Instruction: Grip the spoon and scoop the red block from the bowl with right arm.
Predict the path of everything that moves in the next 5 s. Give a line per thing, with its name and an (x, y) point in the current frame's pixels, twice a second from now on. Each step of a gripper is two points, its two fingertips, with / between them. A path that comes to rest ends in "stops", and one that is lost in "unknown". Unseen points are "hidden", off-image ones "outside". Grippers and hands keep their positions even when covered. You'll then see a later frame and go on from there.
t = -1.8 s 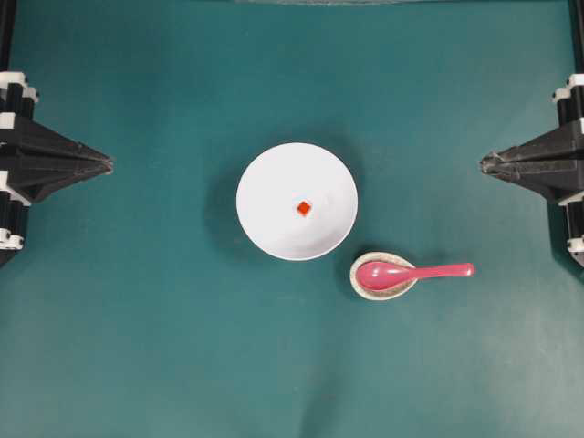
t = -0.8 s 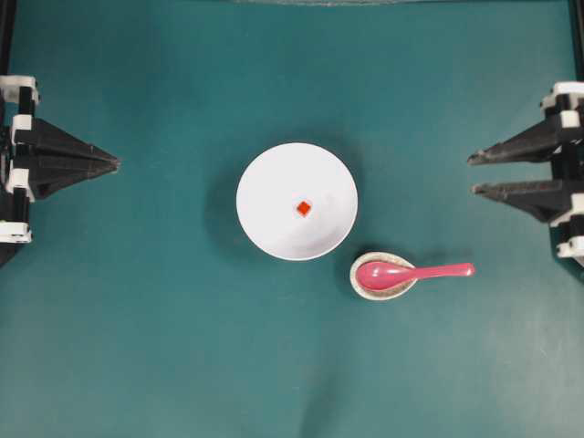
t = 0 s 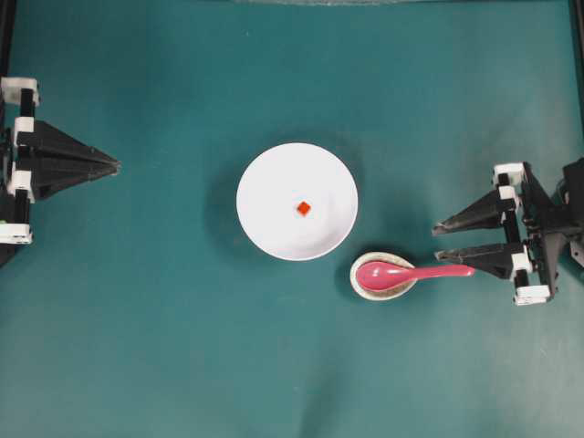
pink spoon: (409, 274) (409, 274) (409, 274) (409, 274) (409, 274) (409, 274) (409, 274) (408, 275) (407, 267) (389, 233) (377, 216)
robot's right gripper: (446, 265)/(439, 216) (442, 282)/(439, 237) (438, 288)/(436, 244) (437, 285)/(436, 241) (437, 287)/(435, 243) (439, 291)/(435, 247) (438, 291)/(435, 248) (437, 286)/(435, 254) (439, 280)/(437, 247) (421, 251)/(420, 216) (406, 209)/(405, 173)

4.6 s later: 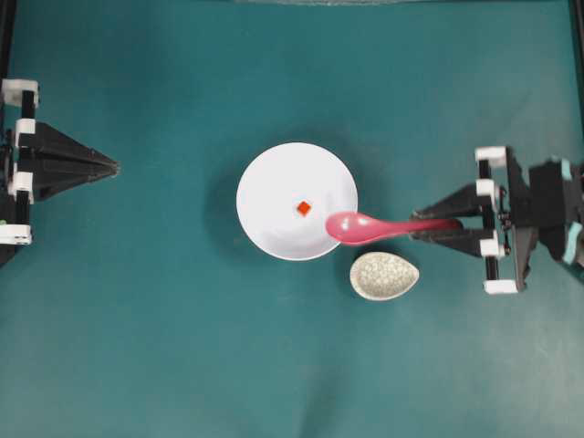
pink spoon: (386, 227) (376, 214) (365, 201) (355, 196) (349, 198) (348, 196) (345, 195) (340, 196) (333, 197) (323, 200) (309, 200)
small red block: (304, 208) (304, 208) (304, 208) (304, 208) (304, 208) (304, 208) (304, 208) (304, 208) (301, 209) (293, 209) (279, 205)
robot's right gripper: (418, 244)/(417, 208) (406, 205)/(405, 168) (404, 199)/(402, 164) (383, 201)/(381, 167) (387, 204)/(383, 171) (378, 195)/(377, 163) (367, 192)/(366, 160) (366, 195)/(365, 164) (353, 194)/(352, 164) (346, 197)/(344, 167) (327, 199)/(326, 168)

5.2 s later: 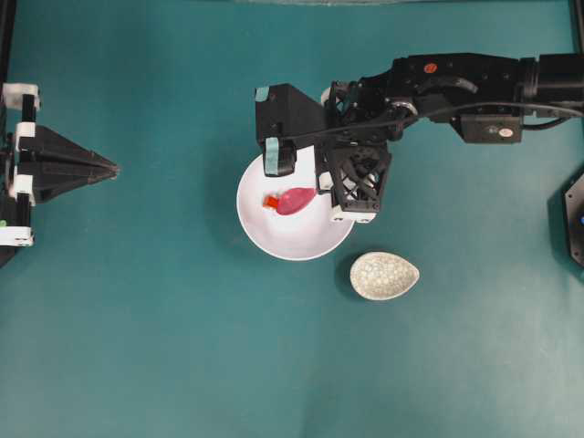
pink spoon: (302, 198) (291, 195) (284, 193) (281, 193) (284, 195) (292, 197) (293, 196) (292, 195) (293, 192) (291, 188) (289, 189)
small red block: (272, 202) (260, 197) (256, 195) (256, 195) (259, 196) (264, 198) (261, 196) (259, 193) (258, 189) stops
robot's right gripper: (322, 197)/(321, 166) (312, 196)/(311, 164) (305, 195)/(305, 163) (301, 193)/(301, 162) (302, 194)/(301, 162) (313, 199)/(313, 168) (315, 201)/(314, 169) (314, 200)/(313, 169) (317, 196)/(319, 164) (314, 194)/(316, 163) (311, 192)/(313, 161)

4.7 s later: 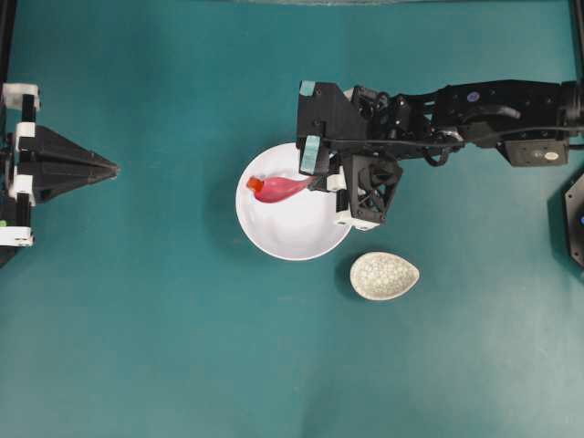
pink spoon: (289, 187) (289, 190) (292, 189) (300, 184) (307, 184) (313, 186) (318, 181) (324, 175) (335, 171) stops
small red block: (255, 184) (259, 190) (261, 188) (267, 183) (273, 183) (278, 184) (284, 177) (290, 171) (299, 168) stops
robot's right gripper: (312, 194)/(315, 162) (312, 195)/(314, 164) (316, 200)/(318, 169) (328, 194)/(331, 162) (337, 203)/(338, 169) (338, 200)/(340, 166) (339, 193)/(341, 159) (351, 190)/(354, 156) (366, 188)/(368, 152) stops

